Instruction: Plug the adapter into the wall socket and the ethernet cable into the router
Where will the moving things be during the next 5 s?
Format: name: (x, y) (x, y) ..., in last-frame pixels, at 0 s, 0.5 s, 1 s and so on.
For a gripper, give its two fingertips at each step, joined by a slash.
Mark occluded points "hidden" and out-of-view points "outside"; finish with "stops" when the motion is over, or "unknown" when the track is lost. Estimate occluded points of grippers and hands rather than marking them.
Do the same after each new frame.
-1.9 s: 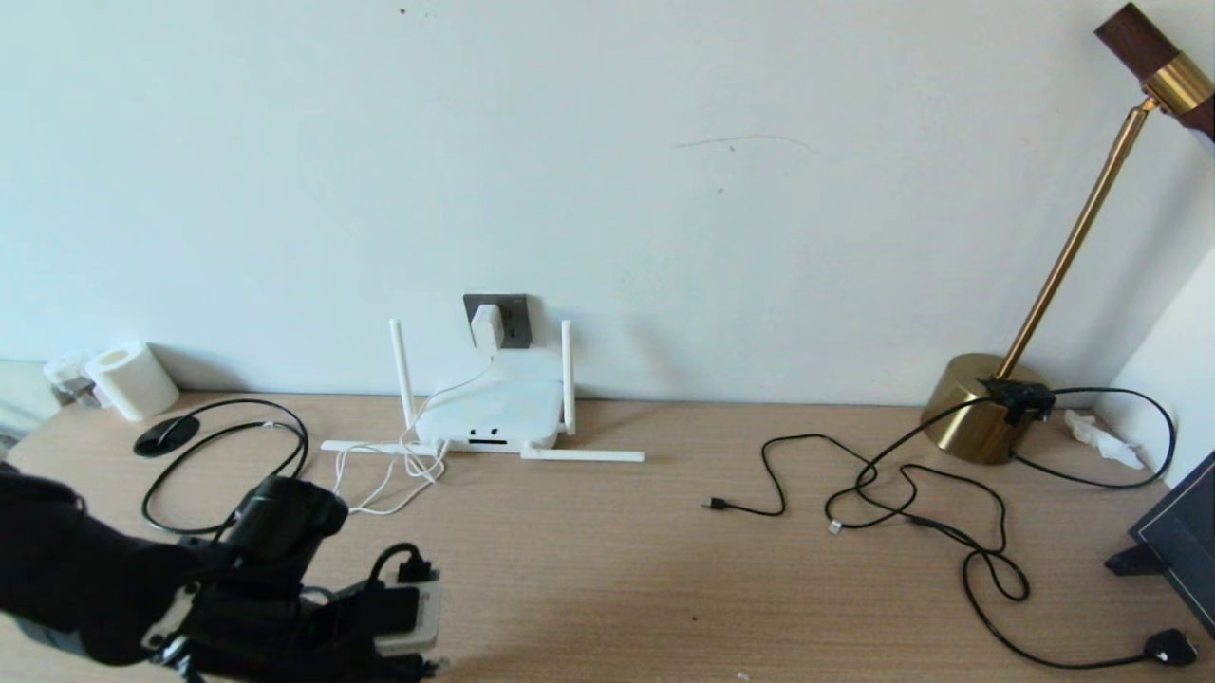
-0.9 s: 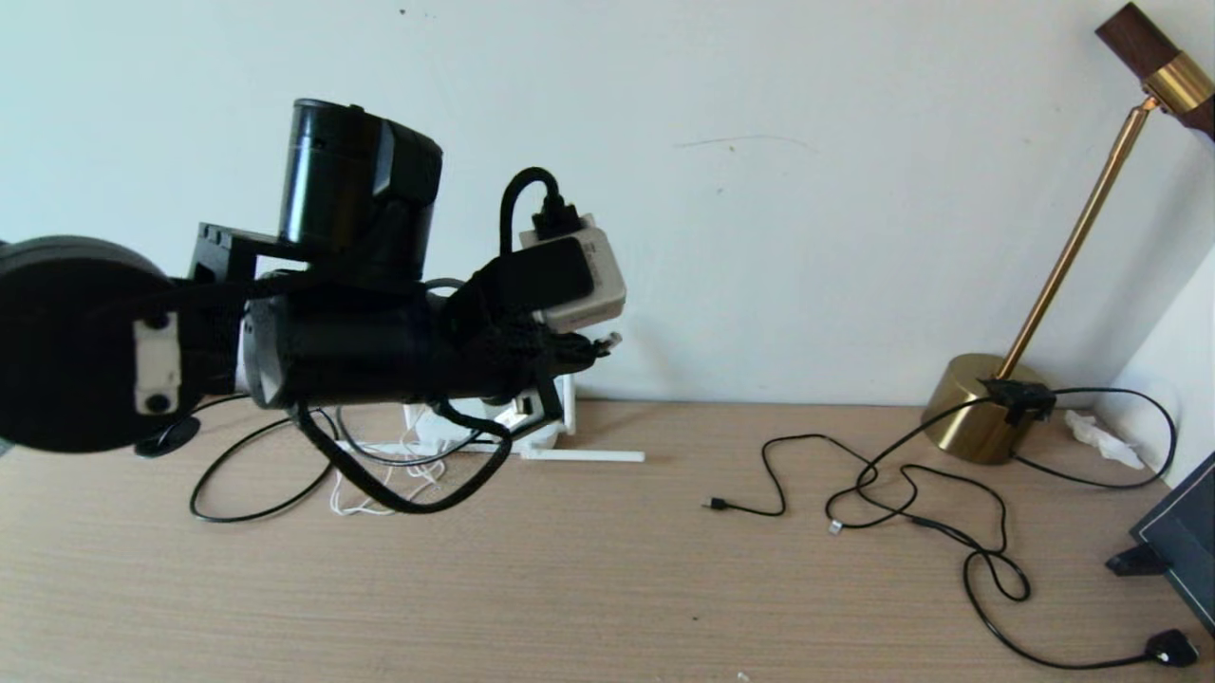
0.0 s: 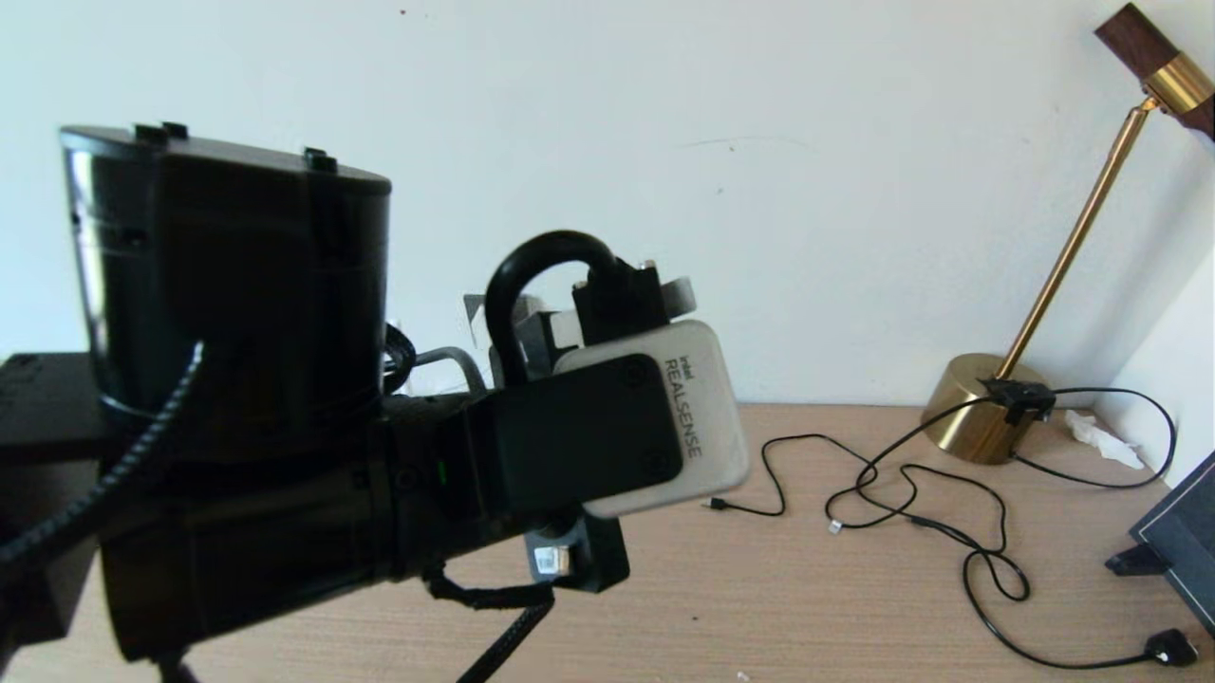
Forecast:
black ethernet cable: (389, 402) (468, 415) (522, 428) (522, 420) (522, 417) (522, 417) (522, 417) (522, 418) (523, 419) (534, 402) (541, 381)
left gripper: (699, 376)/(701, 391) (863, 398)/(863, 413) (964, 424)/(964, 439) (961, 413)/(961, 428) (966, 405)/(966, 420) (972, 407)/(972, 422) (970, 413)/(970, 428) (958, 419)/(958, 440) (933, 418)/(935, 487) (821, 351)/(839, 542) (791, 275)/(814, 489)
right gripper: outside (978, 385)/(987, 522) (982, 389)/(986, 528) (973, 400)/(976, 501) (978, 394)/(980, 466) (985, 398)/(985, 439) (984, 408)/(984, 433) (975, 421)/(975, 442) (973, 437)/(973, 458) (925, 404)/(924, 428) (901, 319)/(896, 351)

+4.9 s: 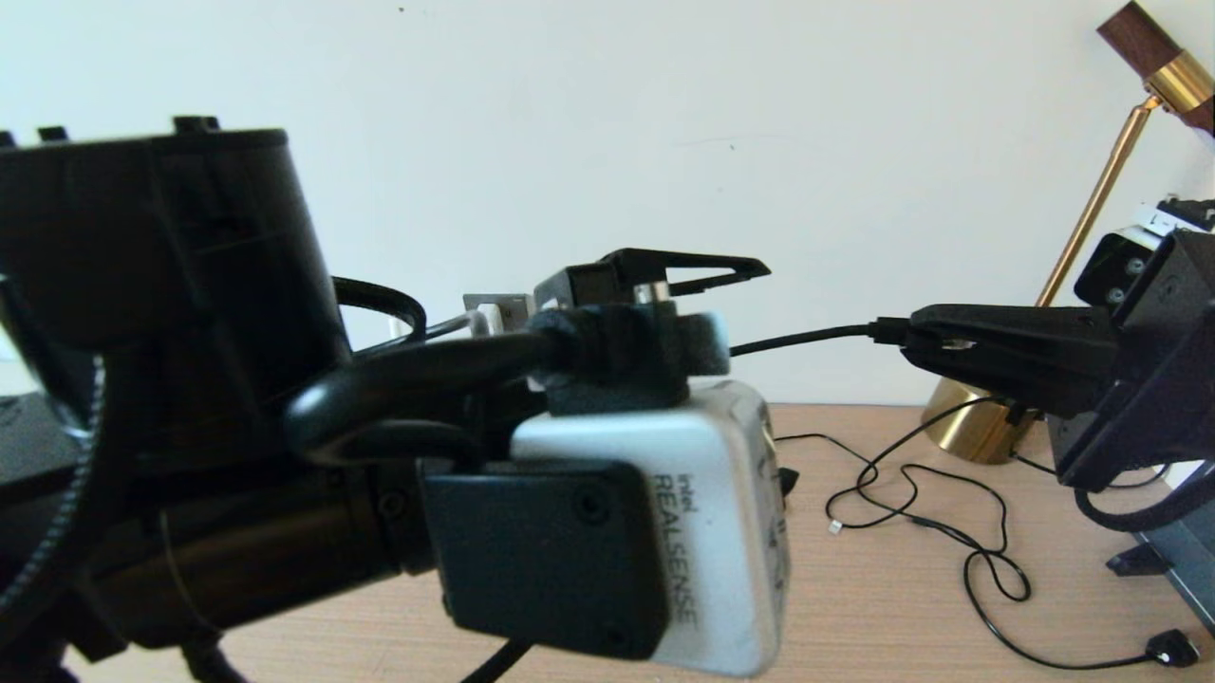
black ethernet cable: (541, 379) (541, 385) (541, 407) (541, 417) stops
left gripper: (769, 269)/(795, 476) (852, 291)/(865, 524) (842, 280)/(844, 514) (848, 235)/(849, 470) (865, 248)/(861, 479) (878, 292)/(874, 464) (890, 346)/(888, 439) (901, 392)/(902, 420) (900, 351)/(899, 452) (900, 317)/(896, 473) (898, 389)/(896, 416)
right gripper: (907, 319)/(902, 349) (883, 319)/(879, 354) (887, 345)/(883, 381) (887, 362)/(883, 398) (892, 361)/(889, 398) (893, 363)/(891, 402) (892, 367)/(892, 406) (890, 370)/(891, 409) (900, 373)/(898, 412) (912, 377)/(910, 417) (911, 380)/(909, 418)

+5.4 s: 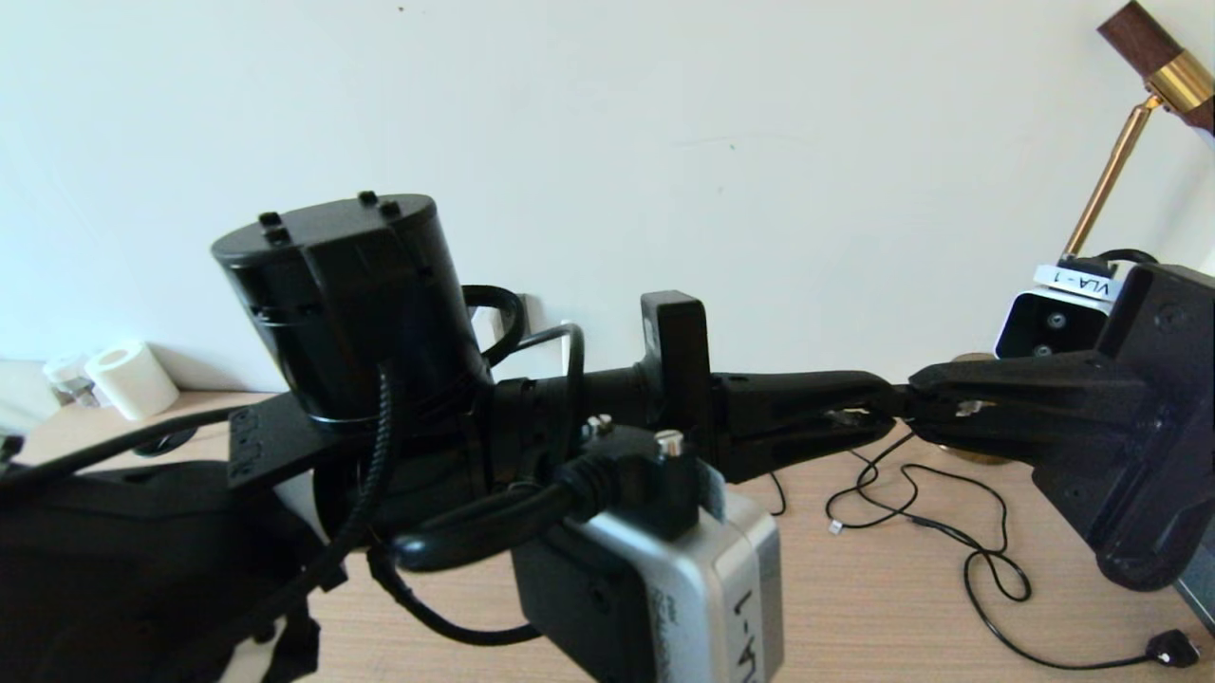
black ethernet cable: (547, 421) (541, 428) (442, 444) (370, 462) (303, 481) (310, 501) (324, 516) stops
left gripper: (896, 391)/(896, 417) (891, 403)/(891, 432) (728, 344)/(733, 370) (579, 354)/(583, 372) (433, 375)/(437, 385) (433, 418)/(439, 425) (452, 453)/(460, 458) (460, 457)/(468, 461) stops
right gripper: (909, 381)/(906, 419) (909, 351)/(882, 455) (1014, 286)/(962, 393) outside outside outside outside outside outside outside outside

